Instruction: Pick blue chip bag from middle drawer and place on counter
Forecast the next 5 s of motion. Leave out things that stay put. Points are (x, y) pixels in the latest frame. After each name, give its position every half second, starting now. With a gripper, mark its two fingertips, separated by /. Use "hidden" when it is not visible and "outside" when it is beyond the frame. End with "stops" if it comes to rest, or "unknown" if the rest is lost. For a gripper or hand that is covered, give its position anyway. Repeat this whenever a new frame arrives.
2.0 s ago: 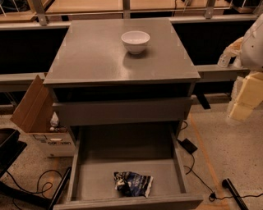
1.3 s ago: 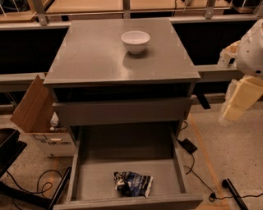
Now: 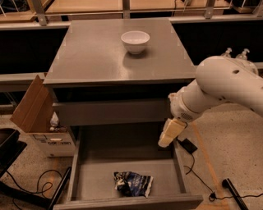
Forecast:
blue chip bag: (133, 184) (133, 184) (133, 184) (133, 184) (133, 184) (133, 185) (133, 189) (132, 191) (131, 192) stops
grey drawer: (128, 168) (128, 168) (128, 168) (128, 168) (128, 168) (128, 169) (129, 172) stops
robot gripper: (162, 146)/(162, 138) (152, 156)/(152, 148) (141, 168)/(140, 161) (136, 179)/(136, 172) (133, 191)/(133, 183) (131, 197)/(132, 188) (129, 203)/(130, 194) (129, 204)/(130, 195) (128, 204)/(129, 196) (127, 204)/(129, 196) (126, 204)/(128, 197)

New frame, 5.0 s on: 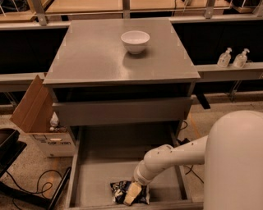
blue chip bag: (130, 193) (132, 176) (133, 158) (133, 136) (130, 106) (117, 79) (99, 46) (84, 28) (72, 30) (65, 33) (65, 37)
robot gripper: (126, 204)/(128, 197) (129, 181)/(130, 177) (131, 161)/(132, 158) (131, 138)/(132, 134) (129, 107)/(129, 103) (116, 80)/(117, 75) (99, 48)/(99, 43) (84, 30)/(84, 26) (72, 33)/(72, 29) (63, 35)/(64, 31) (62, 39)/(62, 33)

